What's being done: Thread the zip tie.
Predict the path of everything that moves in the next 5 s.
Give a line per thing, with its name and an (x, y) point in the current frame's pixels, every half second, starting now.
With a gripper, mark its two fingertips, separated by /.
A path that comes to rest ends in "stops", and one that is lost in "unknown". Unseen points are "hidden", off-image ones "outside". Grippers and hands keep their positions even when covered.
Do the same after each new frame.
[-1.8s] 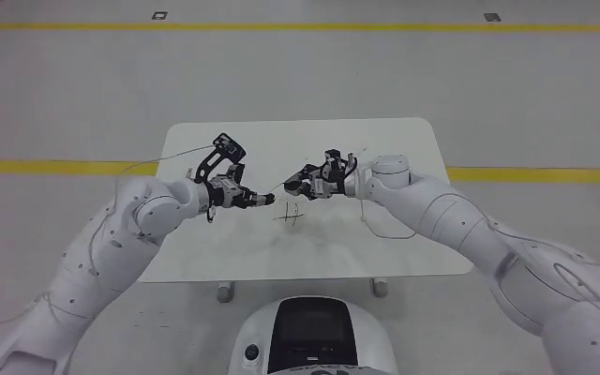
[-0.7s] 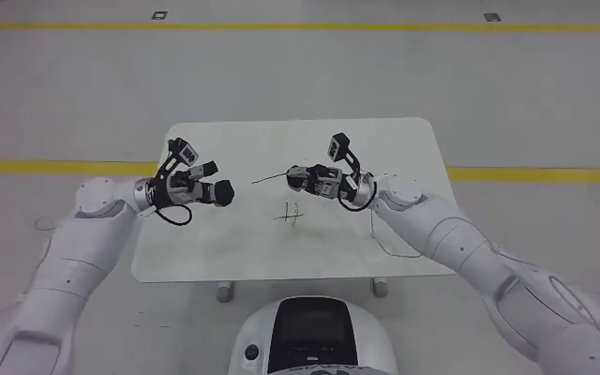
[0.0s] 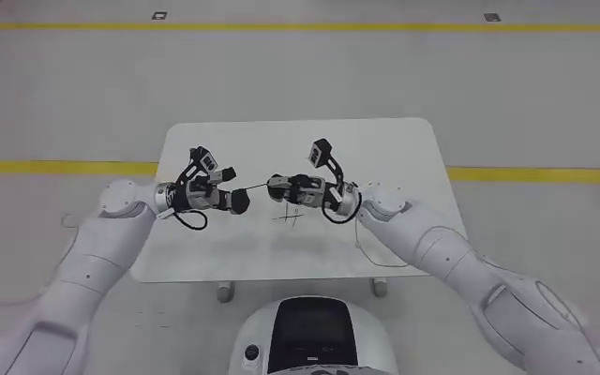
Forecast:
black zip tie: (254, 187) (249, 189) (247, 191) (247, 193) (247, 195) (247, 195) (247, 195) (245, 196) (239, 187) (225, 182) (216, 178)
robot's left gripper: (249, 202)/(232, 171) (256, 204)/(241, 174) (258, 204)/(244, 175) (260, 201)/(251, 181) (262, 198)/(257, 186) (262, 193)/(260, 189) (262, 193)/(261, 192) (259, 194)/(259, 193) (255, 195)/(255, 195) (239, 178)/(238, 178) (229, 173)/(229, 173)
robot's right gripper: (267, 182)/(267, 182) (260, 184)/(260, 185) (259, 187)/(259, 187) (262, 193)/(262, 193) (263, 195)/(263, 195) (262, 193)/(262, 193) (262, 192)/(262, 192) (270, 184)/(270, 191) (285, 169)/(282, 201) stops

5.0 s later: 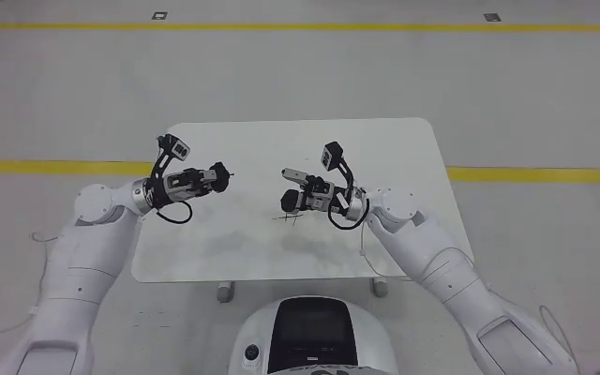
black zip tie: (216, 178) (202, 175) stops
robot's left gripper: (229, 173)/(229, 173) (216, 171)/(215, 171) stops
robot's right gripper: (285, 169)/(282, 201) (280, 170)/(284, 201) (270, 193)/(307, 208) (262, 198)/(305, 204) (257, 199)/(300, 205) (254, 204)/(299, 205) (253, 204)/(298, 205) (261, 204)/(297, 202) (279, 207)/(279, 207) (276, 210)/(289, 209) (277, 211)/(286, 210)

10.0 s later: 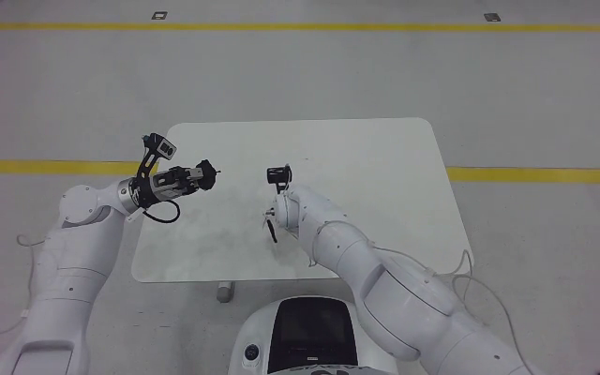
robot's right gripper: (281, 210)/(283, 210) (279, 210)/(286, 209) (280, 212)/(287, 212) (281, 215)/(286, 215) (283, 214)/(284, 214) (281, 210)/(282, 210) (279, 204)/(279, 204) (276, 207)/(277, 207) (278, 202)/(279, 202) (279, 199)/(280, 199) (283, 193)/(284, 193)

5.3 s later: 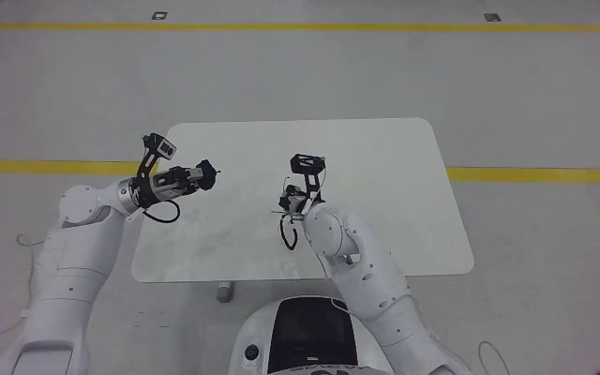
black zip tie: (202, 175) (202, 175) (212, 181) (221, 186) (229, 191) stops
black zip tie: (284, 189) (272, 166) (271, 162) (264, 165) (257, 169) (257, 168) (252, 166) (246, 167) stops
robot's left gripper: (216, 171)/(215, 171) (216, 171)/(215, 171) (219, 172)/(219, 172) (241, 186)/(241, 186) stops
robot's right gripper: (283, 193)/(283, 193) (267, 172)/(267, 172) (270, 165)/(270, 165) (256, 171)/(257, 171) (255, 173)/(256, 172) (255, 173)/(256, 172) (249, 172)/(249, 172) stops

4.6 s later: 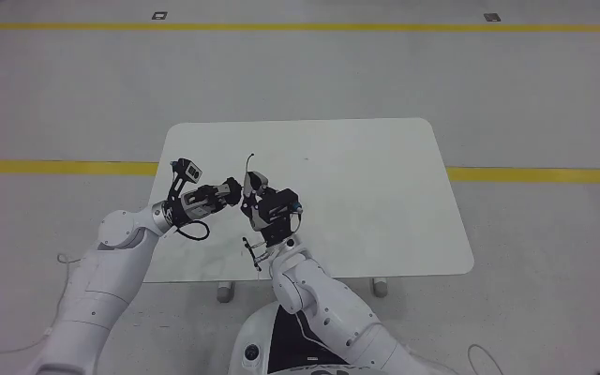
robot's right gripper: (246, 172)/(247, 172) (245, 172)/(245, 171) (246, 172)/(247, 172) (246, 173)/(247, 173) (247, 172)/(248, 172) (247, 172)/(247, 172) (246, 173)/(247, 173) (246, 176)/(247, 175) (247, 177)/(247, 177) (235, 188)/(279, 173) (231, 198)/(290, 168)

